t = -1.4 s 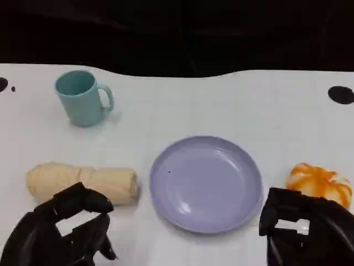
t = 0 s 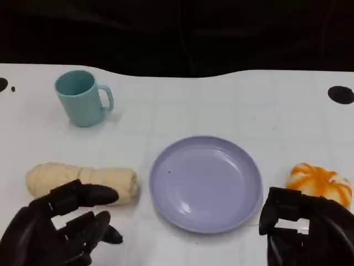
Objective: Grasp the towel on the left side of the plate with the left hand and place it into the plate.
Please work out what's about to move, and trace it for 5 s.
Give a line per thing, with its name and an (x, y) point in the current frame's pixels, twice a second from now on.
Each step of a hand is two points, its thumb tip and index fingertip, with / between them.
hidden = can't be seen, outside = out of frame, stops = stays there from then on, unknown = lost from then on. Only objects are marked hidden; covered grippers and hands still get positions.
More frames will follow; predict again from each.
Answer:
rolled beige towel: (82, 185) (82, 185) (82, 185) (84, 180) (87, 172) (89, 164) (121, 152) (170, 151) (194, 169) (203, 173) (204, 173)
left robot hand: (106, 213)/(116, 196) (101, 211)/(111, 177) (97, 208)/(106, 158) (97, 202)/(105, 147) (100, 195)/(106, 142) (104, 188)/(108, 136) (134, 179)/(138, 120) (183, 177)/(189, 118) (205, 190)/(216, 143) (209, 188)/(222, 129) (192, 180)/(207, 117)
right robot hand: (272, 232)/(263, 233) (271, 233)/(262, 233) (271, 233)/(262, 234) (270, 234)/(262, 234) (270, 234)/(261, 235) (270, 235)/(261, 236) (270, 235)/(261, 237) (270, 236)/(261, 237) (266, 237)/(257, 239) stops

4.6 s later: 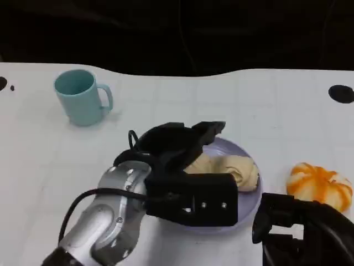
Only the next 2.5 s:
left robot hand: (209, 187)/(223, 125) (185, 180)/(200, 119) (145, 182)/(160, 146) (114, 191)/(130, 184) (110, 209)/(123, 201) (108, 219)/(119, 212)
right robot hand: (266, 238)/(256, 241) (267, 236)/(257, 239) (266, 236)/(256, 239) (268, 236)/(258, 239) (274, 237)/(265, 239) (278, 238)/(270, 239)

